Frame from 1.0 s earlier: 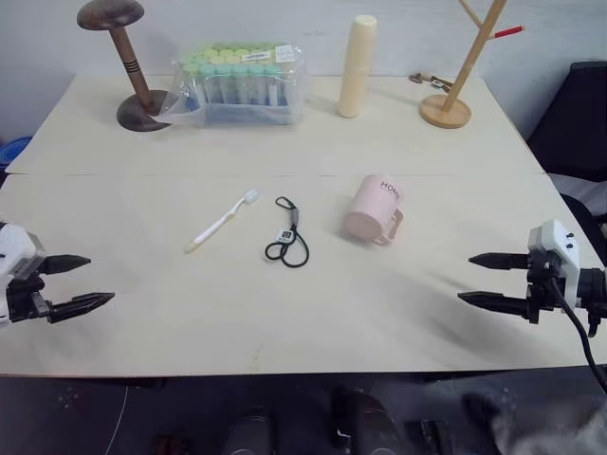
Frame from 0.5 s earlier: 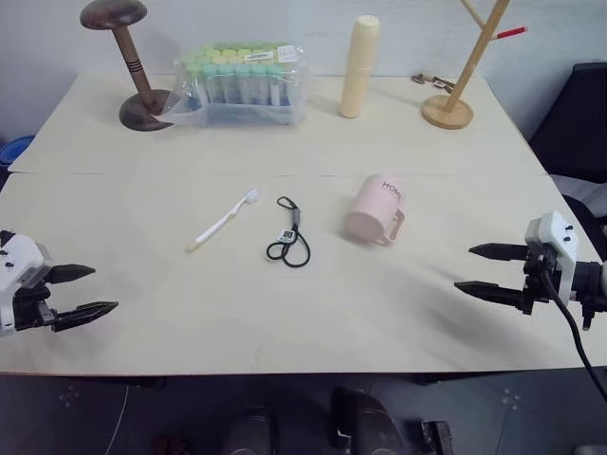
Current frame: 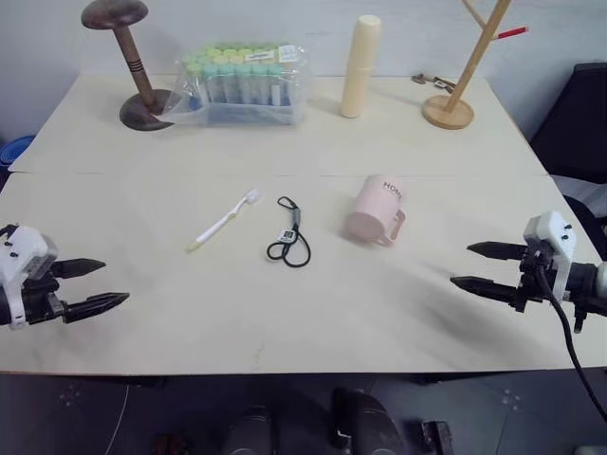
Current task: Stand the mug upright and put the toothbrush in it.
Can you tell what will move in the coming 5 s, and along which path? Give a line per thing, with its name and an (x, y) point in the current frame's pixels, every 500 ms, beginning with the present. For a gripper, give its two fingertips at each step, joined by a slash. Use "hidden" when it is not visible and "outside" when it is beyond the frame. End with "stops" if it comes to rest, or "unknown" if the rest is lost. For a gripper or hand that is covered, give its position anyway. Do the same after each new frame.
black scissors with tag: (288, 236) (297, 236) (297, 236) (215, 239) (133, 243) (104, 255) (100, 260) (88, 266) stops
pink mug: (376, 209) (384, 210) (384, 210) (381, 210) (378, 209) (378, 209) (375, 209) (360, 204) (346, 211) (289, 214) (296, 230)
left gripper: (106, 264)/(130, 295) (221, 201)/(248, 222) (308, 212)/(321, 224) (230, 210)/(236, 221) (152, 209)/(152, 218) (104, 218)/(102, 223) (226, 219)/(231, 249) (281, 214)/(281, 251) (277, 209)/(279, 245) (247, 191)/(256, 221) (234, 197)/(243, 225)
right gripper: (467, 247)/(450, 279) (429, 233)/(409, 275) (408, 217)/(377, 259) (399, 215)/(372, 259) (391, 212)/(366, 259) (385, 217)/(364, 259) (427, 226)/(399, 226) (381, 221)/(376, 224) (370, 208)/(368, 212) (322, 196)/(315, 200) (346, 205)/(320, 228)

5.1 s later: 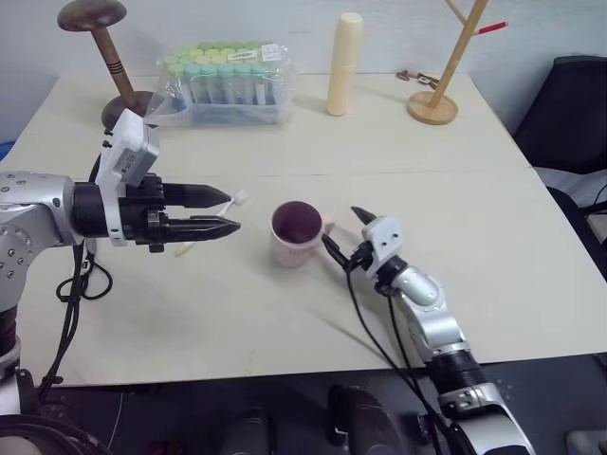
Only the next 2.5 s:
black scissors with tag: (88, 266) (95, 261) (104, 255) stops
pink mug: (298, 233) (296, 227) (306, 227) stops
white toothbrush: (214, 223) (221, 220) (230, 217) (255, 198) (309, 153) (337, 141)
left gripper: (231, 198)/(241, 226) (235, 202)/(244, 221) (240, 209)/(247, 217) (261, 192)/(268, 196) (310, 145)/(320, 149) (335, 134)/(347, 138)
right gripper: (351, 207)/(321, 234) (370, 197)/(344, 233) (388, 186)/(368, 235) (398, 185)/(378, 235) (414, 186)/(388, 229) (421, 186)/(394, 225)

